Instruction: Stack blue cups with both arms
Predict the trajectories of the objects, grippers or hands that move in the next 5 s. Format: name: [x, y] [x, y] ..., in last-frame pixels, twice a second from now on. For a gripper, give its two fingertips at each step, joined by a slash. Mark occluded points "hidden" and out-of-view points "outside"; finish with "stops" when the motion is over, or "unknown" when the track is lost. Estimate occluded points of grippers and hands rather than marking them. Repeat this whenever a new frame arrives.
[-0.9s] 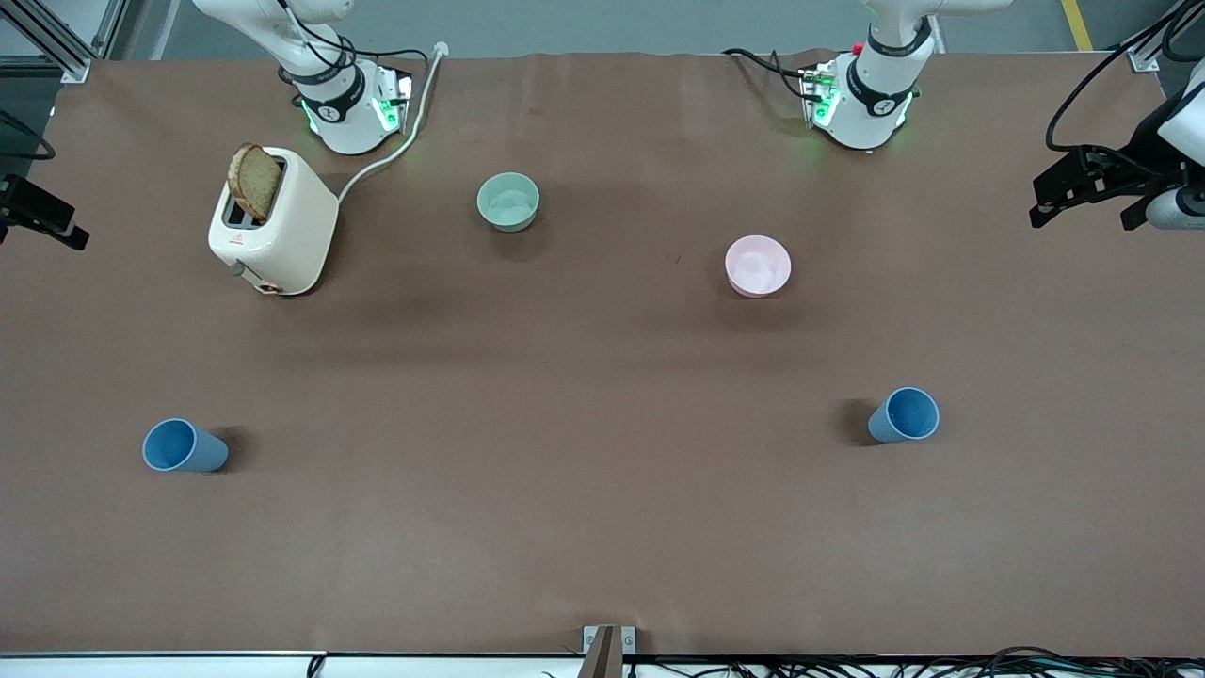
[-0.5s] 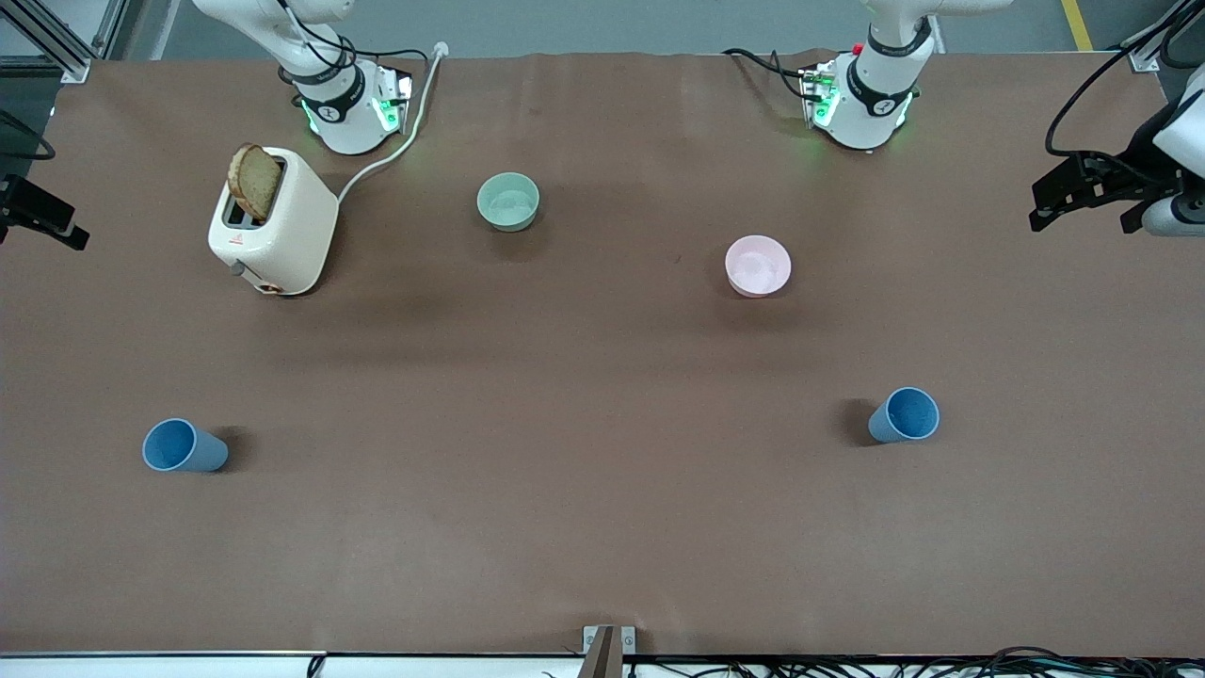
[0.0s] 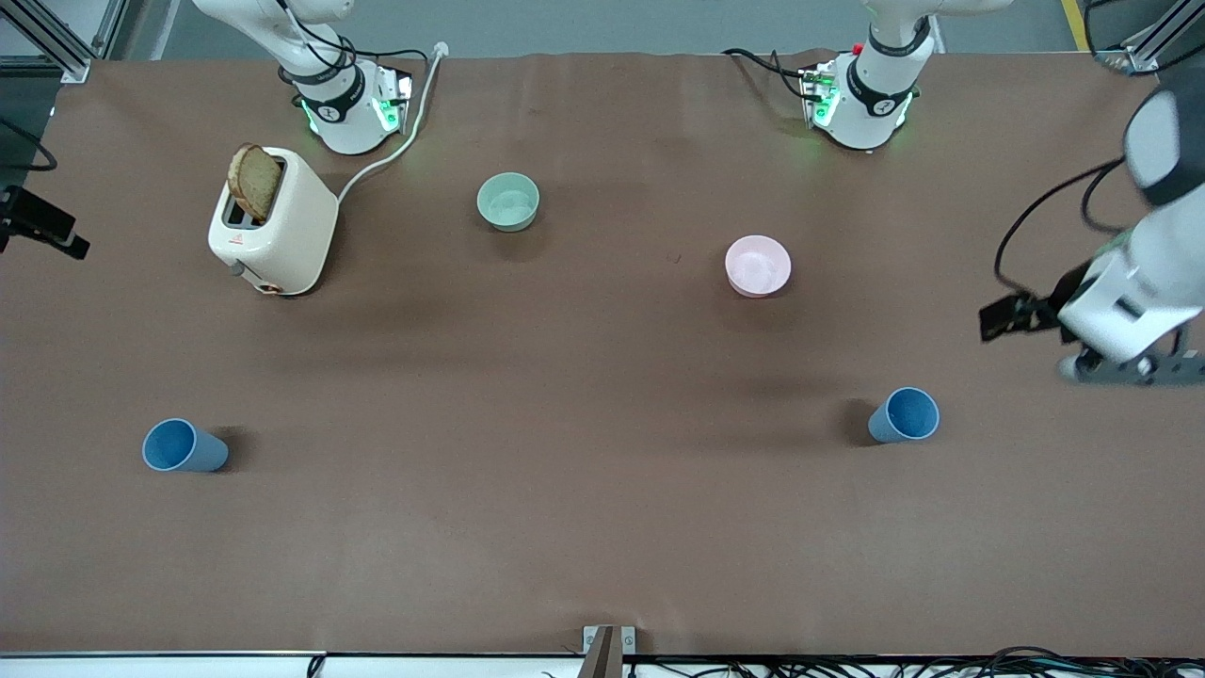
blue cup: [904, 416] [904, 416] [904, 416] [857, 407] [745, 383] [633, 360] [600, 355] stops
blue cup: [183, 446] [183, 446] [183, 446] [184, 445] [188, 443] [191, 441] [217, 423] [268, 403] [359, 385] [446, 367] [532, 350]
robot's left gripper: [986, 336]/[1060, 337] [933, 408]/[992, 407] [918, 415]/[958, 414] [924, 419]/[927, 419] [800, 410]/[803, 409] [650, 355]/[653, 354] [609, 348]/[612, 347] [595, 368]/[623, 356] [702, 400]/[759, 376] [928, 372]/[1000, 358] [1002, 265]/[1080, 258]
robot's right gripper: [7, 247]/[82, 253] [7, 339]/[75, 344] [87, 412]/[144, 414] [124, 434]/[174, 436] [161, 437]/[175, 438] [168, 440]/[170, 440] [173, 422]/[176, 423] [238, 395]/[241, 395] [352, 372]/[355, 373] [476, 359]/[479, 360] [542, 346]/[545, 347]

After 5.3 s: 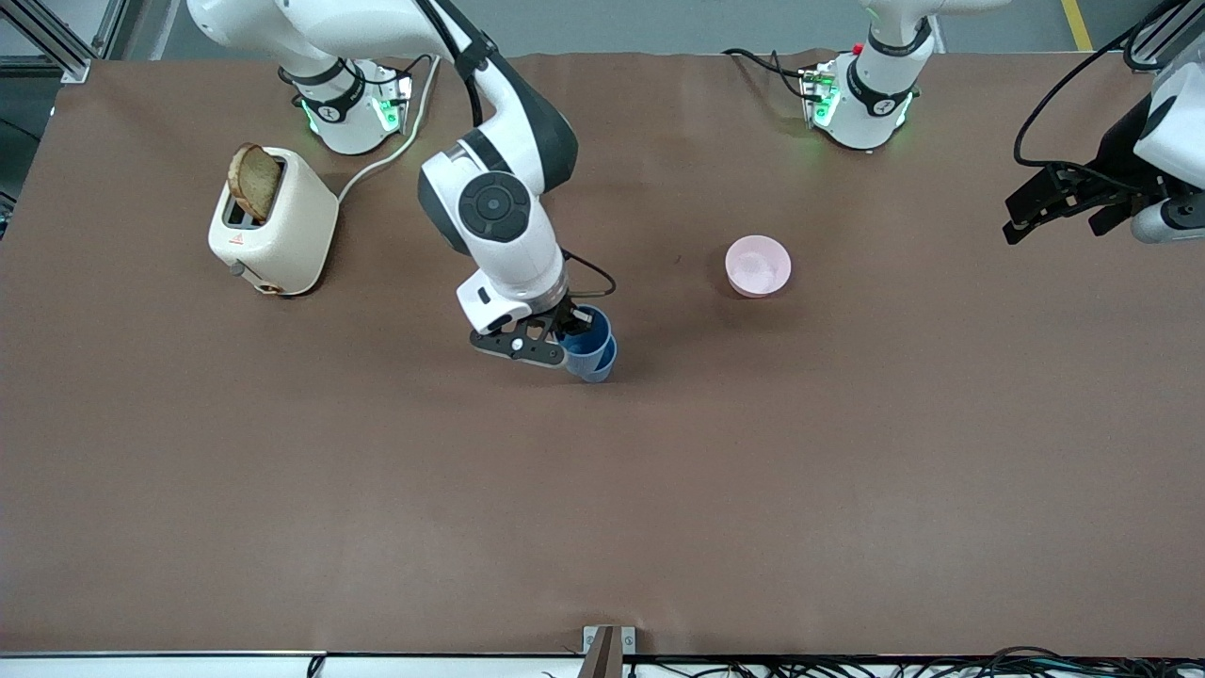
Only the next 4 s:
robot's right gripper: [559, 332]/[562, 333] [569, 334]/[571, 335] [563, 330]/[578, 334] [512, 349]/[564, 365] [372, 378]/[431, 397] [176, 389]/[242, 407] [42, 306]/[119, 319] outside/[75, 241] outside/[81, 231]

